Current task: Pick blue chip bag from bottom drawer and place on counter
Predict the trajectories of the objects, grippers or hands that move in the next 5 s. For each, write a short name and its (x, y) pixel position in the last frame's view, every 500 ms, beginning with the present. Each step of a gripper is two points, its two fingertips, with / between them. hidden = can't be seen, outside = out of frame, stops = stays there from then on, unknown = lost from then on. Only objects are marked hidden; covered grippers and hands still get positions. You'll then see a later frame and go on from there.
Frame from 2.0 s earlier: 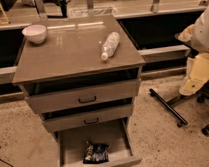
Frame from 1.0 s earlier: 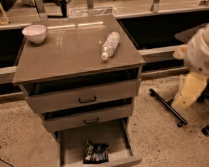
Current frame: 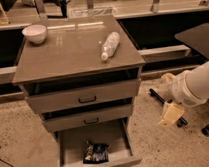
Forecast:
robot gripper with yellow fingers: (162, 77)/(159, 125) (146, 89)/(142, 133) (130, 109)/(126, 148) (116, 112)/(113, 150) (103, 115)/(100, 152) (93, 115)/(90, 151) (92, 112)/(86, 144) (96, 121)/(93, 151) (99, 129)/(100, 160) (99, 134)/(102, 164) (98, 136)/(100, 161)

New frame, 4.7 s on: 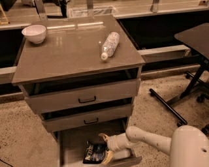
blue chip bag: (96, 153) (96, 153) (96, 153) (96, 154) (93, 155) (93, 154) (91, 151) (89, 151) (88, 146) (92, 124) (93, 112)
robot gripper with yellow fingers: (99, 135)/(102, 164) (97, 137)/(99, 160) (97, 139)/(99, 159) (97, 140)/(99, 159) (94, 143)/(97, 159) (95, 146)/(96, 154) (94, 146)/(95, 151) (93, 146)/(95, 151) (92, 140)/(96, 146) (97, 119)/(99, 124) (99, 107)/(100, 113)

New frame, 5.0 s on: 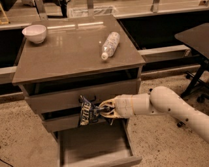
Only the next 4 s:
blue chip bag: (93, 112) (93, 108) (92, 90) (89, 66) (87, 41) (81, 33) (79, 36) (80, 42) (81, 42)
robot gripper with yellow fingers: (99, 107)/(100, 113) (99, 103)/(101, 109) (98, 85)/(99, 91) (95, 60)/(96, 67) (93, 35)/(93, 43) (89, 26)/(88, 35) (86, 24)/(83, 38) (86, 21)/(81, 46) (91, 8)/(82, 51)

